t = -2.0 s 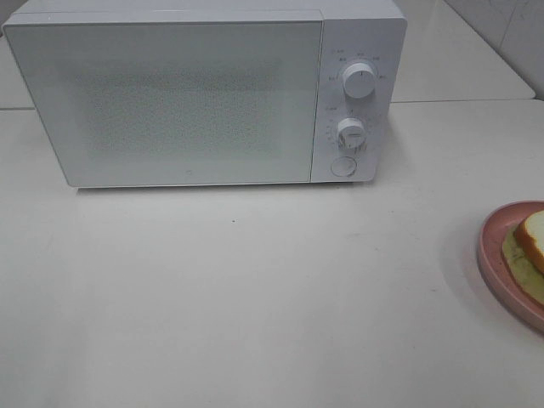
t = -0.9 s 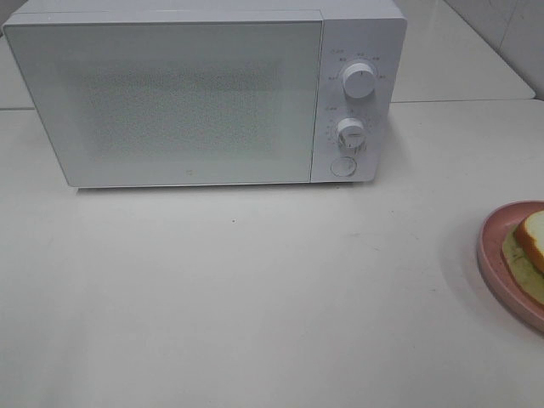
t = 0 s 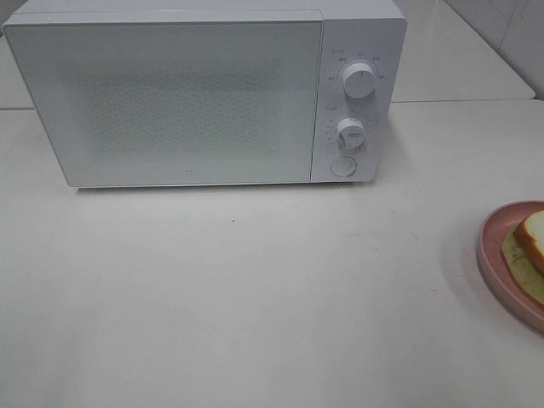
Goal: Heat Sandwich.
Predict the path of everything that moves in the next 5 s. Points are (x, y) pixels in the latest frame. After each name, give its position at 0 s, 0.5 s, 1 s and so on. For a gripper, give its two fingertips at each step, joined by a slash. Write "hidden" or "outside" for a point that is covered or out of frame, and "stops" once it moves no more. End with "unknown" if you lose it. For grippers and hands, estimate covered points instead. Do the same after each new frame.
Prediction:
black robot gripper: outside outside (505, 105)/(517, 110) (455, 124)/(465, 127) (406, 143)/(414, 144) (356, 161)/(362, 161) (355, 168)/(361, 168) (355, 173)/(361, 174) (368, 166)/(372, 170) (375, 167)/(377, 173) (376, 176)/(377, 181)

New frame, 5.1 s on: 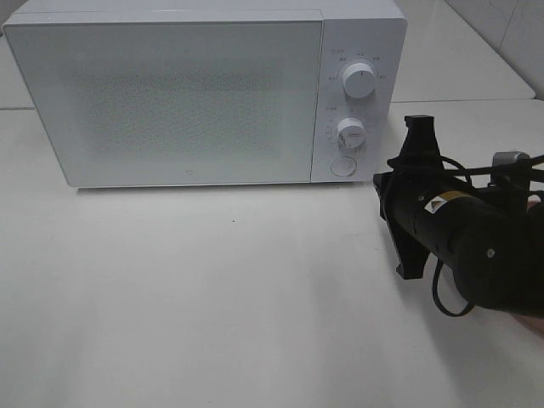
white microwave door: (175, 103) (175, 103) (175, 103) (175, 103) (162, 118) (139, 143) (116, 168) (94, 185) (77, 193) stops
black robot gripper: (377, 178)/(377, 183) (355, 167)/(355, 172) (347, 163)/(347, 168) (346, 162)/(346, 167) (345, 163)/(345, 168) (344, 163)/(344, 168) (342, 163)/(342, 168) (344, 160)/(344, 165) (350, 161)/(351, 166) (363, 188)/(366, 193) (392, 222)/(398, 226)

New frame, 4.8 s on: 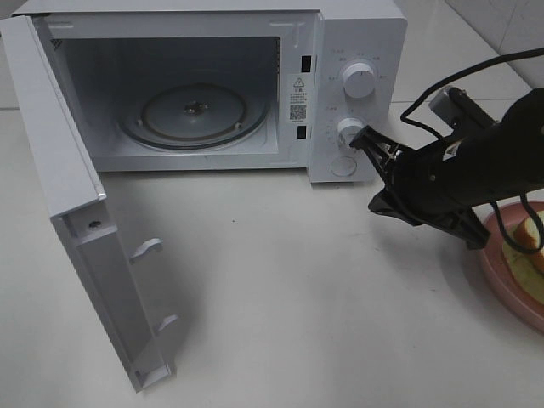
pink plate with sandwich: (542, 262) (542, 262) (542, 262) (542, 262) (542, 262) (542, 261) (542, 260) (542, 258) (542, 254) (539, 245) (533, 234)
black robot gripper: (371, 205)/(376, 209) (424, 247)/(432, 252) (460, 255)/(493, 238) (453, 290)/(506, 258) (451, 308)/(511, 267) (461, 314)/(514, 274) (487, 302)/(515, 280) (504, 295)/(516, 282) (508, 294)/(518, 281) (507, 285)/(516, 271) (505, 274)/(513, 260)

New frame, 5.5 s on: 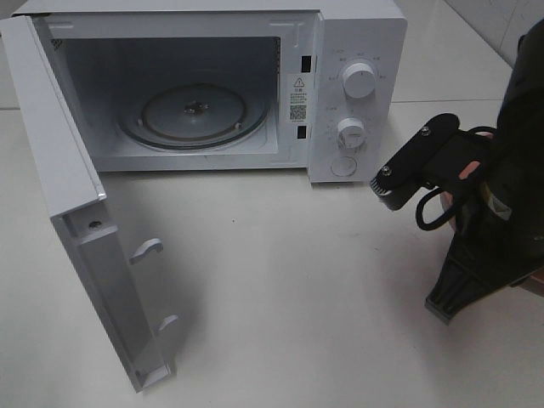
pink plate with sandwich: (527, 223) (495, 212) (455, 206) (415, 199) (379, 190) (343, 181) (312, 182) (306, 190) (302, 186) (271, 180) (235, 160)
black robot gripper: (502, 263)/(510, 248) (482, 260)/(489, 244) (460, 256)/(464, 239) (436, 247)/(439, 230) (412, 236)/(416, 219) (389, 225)/(393, 208) (374, 218)/(378, 201) (379, 219)/(382, 202) (375, 216)/(378, 199) (339, 207)/(343, 190) (289, 186)/(292, 171)

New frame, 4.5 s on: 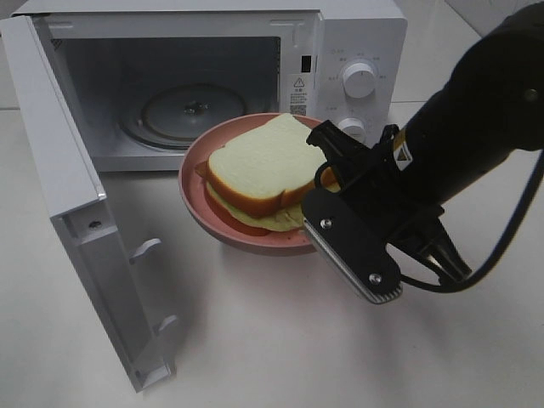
pink plate with sandwich: (271, 180) (235, 160) (221, 148) (206, 136) (191, 124) (193, 111) (196, 108) (203, 99) (206, 102) stops
black robot gripper: (339, 207)/(343, 190) (289, 186)/(292, 171) (269, 174)/(272, 160) (248, 162)/(252, 149) (228, 150)/(231, 138) (219, 136)/(221, 124) (212, 133)/(215, 122) (217, 126)/(219, 115) (218, 129)/(220, 118) (221, 146)/(224, 113) (224, 157)/(227, 109)

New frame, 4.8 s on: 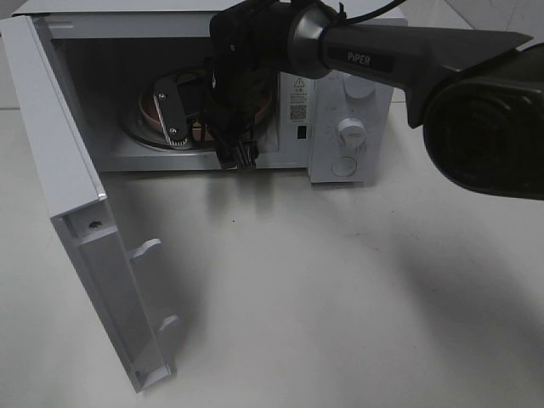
black robot gripper: (223, 156)/(226, 110) (225, 159)/(228, 107) (252, 174)/(253, 115) (280, 187)/(280, 124) (330, 208)/(347, 140) (374, 227)/(406, 154) outside outside outside outside outside

